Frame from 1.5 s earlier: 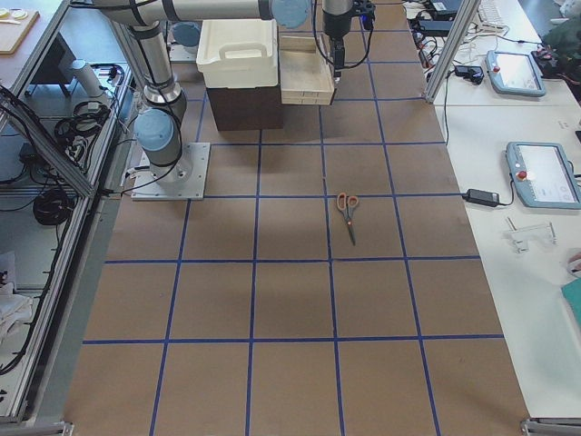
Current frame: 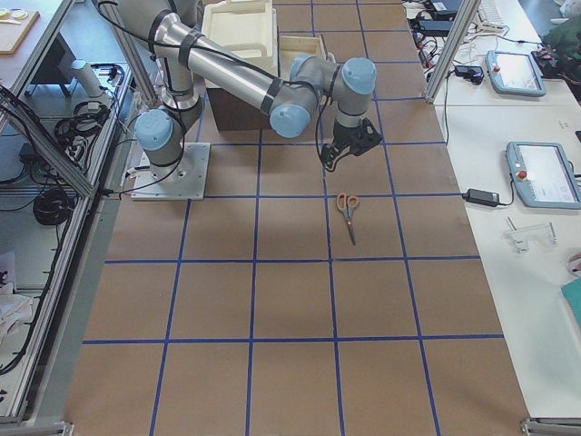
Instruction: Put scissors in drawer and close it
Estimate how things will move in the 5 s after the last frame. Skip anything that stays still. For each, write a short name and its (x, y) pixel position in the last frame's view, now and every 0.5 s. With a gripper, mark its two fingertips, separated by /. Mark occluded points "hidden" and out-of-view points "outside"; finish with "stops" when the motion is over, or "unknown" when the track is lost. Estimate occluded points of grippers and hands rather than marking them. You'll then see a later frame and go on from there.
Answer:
orange-handled scissors: (349, 214) (349, 214) (349, 214) (349, 214) (349, 214) (349, 215) (349, 215) (348, 215) (348, 214) (348, 199) (341, 159)
robot's right gripper: (351, 153)/(329, 166) (360, 184)/(335, 191) (364, 203)/(339, 206) (360, 209)/(337, 211) (357, 211)/(337, 214) (355, 213)/(337, 215) (353, 214)/(337, 216) (350, 216)/(341, 217) (350, 215)/(341, 216) (352, 204)/(343, 205) (352, 167)/(342, 168)

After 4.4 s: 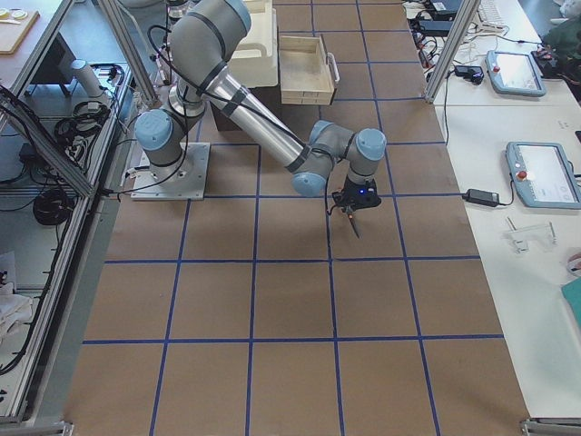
orange-handled scissors: (350, 209) (343, 169) (336, 129) (329, 91) (320, 75) (312, 59) (307, 57) (304, 59) (303, 62) (301, 65) (300, 66)
robot's right gripper: (352, 209)/(343, 210) (351, 177)/(342, 178) (349, 137)/(340, 139) (332, 91)/(323, 92) (322, 66)/(314, 66) (317, 60)/(308, 60) (312, 60)/(303, 59) (309, 61)/(301, 61) (307, 65)/(299, 64) (305, 67)/(297, 66) (302, 63)/(294, 62)

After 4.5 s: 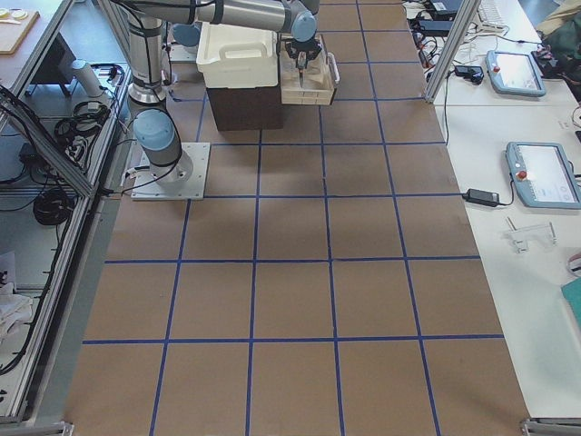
robot's left gripper: outside outside outside outside outside outside outside (350, 8)/(353, 20) (353, 36)/(358, 48) (348, 54)/(355, 67) (339, 62)/(347, 76)
robot's right gripper: (305, 67)/(297, 66) (302, 63)/(293, 62) (303, 63)/(292, 62) (315, 51)/(303, 52) (331, 45)/(320, 48) (337, 54)/(324, 59) (332, 52)/(323, 66) (325, 45)/(319, 62) (323, 47)/(322, 65) stops

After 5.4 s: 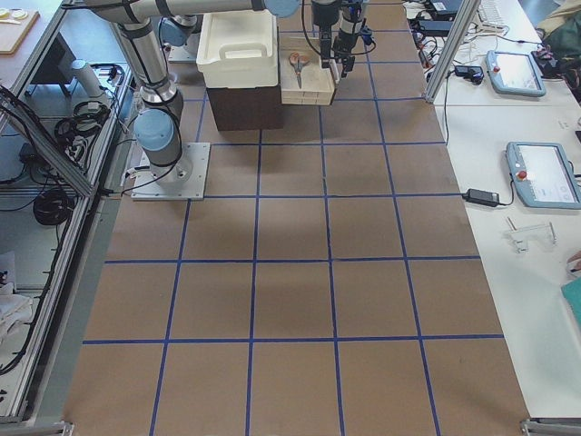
orange-handled scissors: (299, 67) (296, 64) (297, 65) (297, 66) (297, 67) (295, 64) (294, 66) (292, 67) (289, 67) stops
wooden drawer with white handle: (307, 70) (304, 66) (305, 68) (305, 69) (305, 69) (303, 66) (301, 68) (299, 69) (296, 69) stops
robot's left gripper: (335, 63)/(343, 76) (330, 62)/(337, 76) (329, 60)/(336, 74) (334, 59)/(340, 73) (334, 60)/(340, 74) (331, 58)/(337, 72) (331, 56)/(337, 69) (334, 57)/(338, 71) (330, 56)/(334, 69) (325, 52)/(330, 66) (321, 52)/(325, 65)

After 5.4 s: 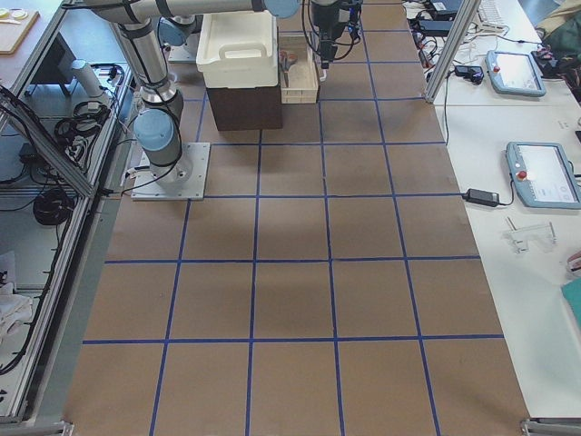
wooden drawer with white handle: (291, 69) (286, 69) (281, 69) (276, 70) (273, 70) (272, 69) (271, 69) (267, 69) (262, 69) stops
robot's left gripper: (318, 53)/(322, 67) (313, 51)/(317, 65) (309, 51)/(313, 65) (302, 53)/(306, 68) (299, 51)/(303, 66) (310, 52)/(316, 67) (308, 55)/(313, 70) (301, 54)/(306, 70) (295, 56)/(299, 72) (292, 58)/(296, 74) (290, 57)/(294, 73)

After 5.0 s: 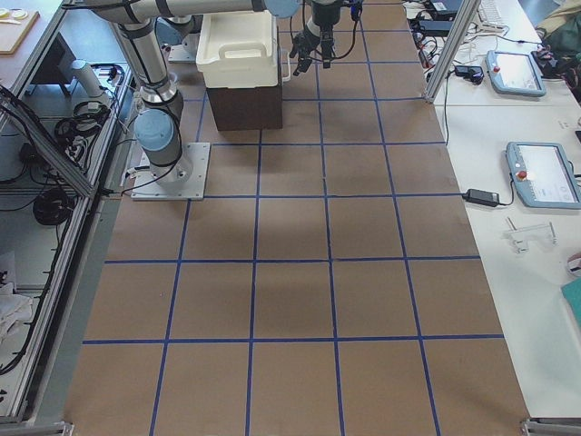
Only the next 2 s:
robot's left gripper: (290, 57)/(294, 73) (297, 53)/(302, 69) (325, 26)/(332, 39) outside outside

